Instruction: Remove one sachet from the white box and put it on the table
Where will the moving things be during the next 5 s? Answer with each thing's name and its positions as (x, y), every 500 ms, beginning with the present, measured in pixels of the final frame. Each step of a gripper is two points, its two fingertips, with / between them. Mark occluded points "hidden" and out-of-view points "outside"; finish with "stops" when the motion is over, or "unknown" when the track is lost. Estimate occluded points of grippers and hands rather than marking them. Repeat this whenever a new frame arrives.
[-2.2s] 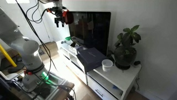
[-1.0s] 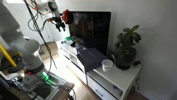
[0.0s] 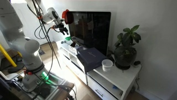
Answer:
gripper: (68, 34)/(65, 35) (70, 39)/(68, 39) (72, 43)/(70, 43) (72, 43)/(70, 43) (73, 45)/(72, 44) (74, 46)/(73, 44) (76, 45)/(75, 43) (77, 45)/(76, 44) (78, 45)/(78, 45) (79, 45)/(79, 45) (78, 43)/(78, 43)

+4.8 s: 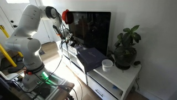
shiny purple sachet: (75, 46) (75, 43) (74, 41) (74, 42) (74, 42) (79, 40) (81, 41) (82, 44) (81, 46) (83, 48) (83, 49)
gripper: (79, 45)/(79, 44) (77, 41)/(77, 40) (77, 38)/(77, 38) (76, 41)/(76, 40) (76, 41)/(76, 41) (81, 38)/(81, 38) (82, 39)/(82, 39) (83, 42)/(83, 42) (82, 43)/(82, 43) (84, 46)/(84, 46) (84, 47)/(84, 47)

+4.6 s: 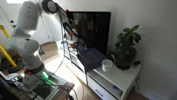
shiny purple sachet: (83, 48) (83, 49) (83, 49) (82, 49) (79, 49) (78, 48) stops
gripper: (84, 46)/(84, 46) (85, 47)/(84, 47) (84, 47)/(83, 47) (83, 47)/(82, 47) (82, 47)/(82, 47) (80, 47)/(80, 47) stops

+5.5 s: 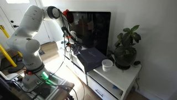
gripper: (81, 47)/(81, 46) (81, 47)/(81, 47) (82, 47)/(81, 47) (82, 47)/(82, 47) (82, 47)/(81, 47) (82, 47)/(81, 47) (82, 48)/(81, 47) (82, 50)/(79, 49) (82, 48)/(79, 47) (82, 46)/(78, 45) (81, 44)/(78, 44)

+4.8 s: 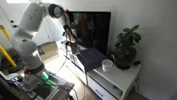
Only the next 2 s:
gripper: (81, 45)/(78, 44) (81, 44)/(77, 44) (77, 47)/(73, 46) (76, 44)/(72, 43) (76, 42)/(72, 42)

